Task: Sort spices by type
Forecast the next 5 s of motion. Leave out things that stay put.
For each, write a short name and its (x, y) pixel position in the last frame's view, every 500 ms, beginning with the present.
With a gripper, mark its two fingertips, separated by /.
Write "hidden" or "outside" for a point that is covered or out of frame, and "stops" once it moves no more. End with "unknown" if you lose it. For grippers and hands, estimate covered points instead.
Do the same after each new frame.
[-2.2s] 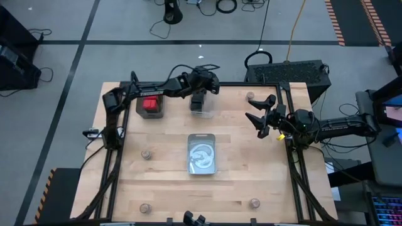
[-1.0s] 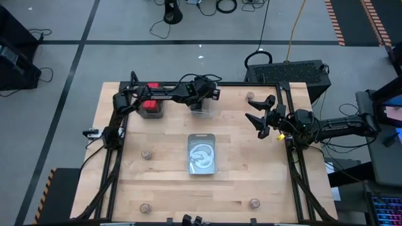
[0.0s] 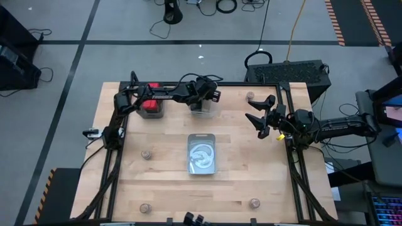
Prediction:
robot's left gripper: (206, 87)/(212, 89) (208, 89)/(213, 91) (207, 91)/(212, 93) (207, 89)/(215, 94) (213, 86)/(221, 92) (211, 92)/(216, 97) (210, 92)/(210, 93) (208, 90)/(209, 91) (208, 85)/(209, 86) (211, 89)/(211, 90) (209, 86)/(209, 86)

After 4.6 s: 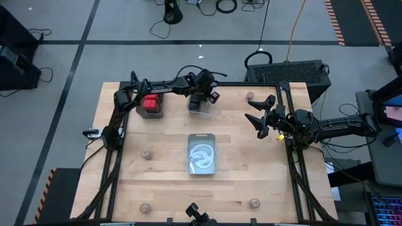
robot's left gripper: (210, 89)/(211, 90) (208, 85)/(209, 86) (212, 81)/(213, 82) (204, 88)/(205, 88) (184, 130)/(184, 131) (177, 161)/(177, 162) (192, 176)/(192, 177) (187, 193)/(187, 194) (159, 157)/(159, 157) (145, 146)/(147, 153) (144, 148)/(146, 158)
robot's right gripper: (245, 114)/(248, 103) (245, 113)/(248, 103) (244, 114)/(247, 103) (241, 119)/(244, 109) (222, 138)/(224, 126) (227, 167)/(228, 155) (243, 201)/(245, 189) (251, 210)/(255, 199) (238, 195)/(241, 183) (231, 187)/(234, 175) (220, 184)/(223, 171)

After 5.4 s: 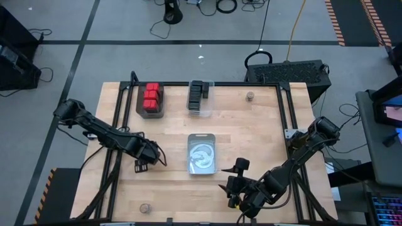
small spice jar with metallic lid: hidden hidden hidden hidden hidden (186, 149) (200, 143) hidden hidden hidden hidden
robot's left gripper: (143, 150)/(144, 160) (145, 151)/(146, 160) (147, 152)/(147, 160) (147, 152)/(147, 159) (158, 151)/(159, 159) (186, 147)/(185, 155) (197, 137)/(197, 145) stops
robot's right gripper: (219, 183)/(222, 170) (216, 176)/(220, 163) stops

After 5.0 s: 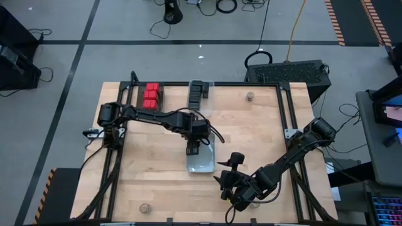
robot's left gripper: (198, 135)/(198, 143) (196, 133)/(197, 142) (196, 133)/(196, 142) (195, 133)/(196, 141) (193, 133)/(194, 143) (193, 131)/(195, 144) (197, 134)/(197, 148) (204, 134)/(204, 148) (200, 139)/(201, 144) (197, 140)/(200, 148) (200, 138)/(206, 147)
robot's right gripper: (214, 175)/(218, 163) (214, 175)/(218, 163) (214, 175)/(218, 163) (214, 175)/(218, 163) (214, 175)/(218, 163) (214, 175)/(218, 163) (215, 175)/(218, 163) (221, 172)/(225, 160) (221, 172)/(225, 160) (221, 172)/(225, 161) (227, 166)/(232, 155)

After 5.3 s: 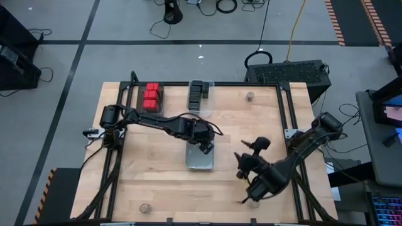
robot's left gripper: (199, 135)/(207, 143) (201, 138)/(210, 144) (201, 137)/(210, 143) (200, 138)/(208, 145) (205, 139)/(210, 144) (210, 129)/(213, 136) (208, 126)/(210, 135) (206, 128)/(207, 135) (208, 131)/(207, 138) (208, 130)/(207, 138) (207, 126)/(208, 133)
robot's right gripper: (235, 152)/(241, 141) (249, 130)/(256, 120) (248, 128)/(255, 117) (247, 123)/(254, 112) (247, 121)/(254, 110) (244, 127)/(250, 116) (225, 142)/(228, 129) (221, 144)/(223, 131) (207, 142)/(209, 129) (207, 135)/(211, 122) (206, 137)/(211, 124)

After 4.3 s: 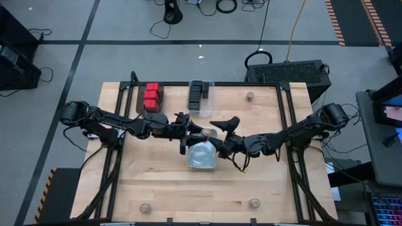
robot's right gripper: (207, 136)/(210, 123) (206, 137)/(211, 124) (205, 139)/(210, 125) (205, 139)/(209, 127) (205, 139)/(209, 128) (205, 139)/(209, 128) (205, 138)/(209, 128) (205, 143)/(207, 133) stops

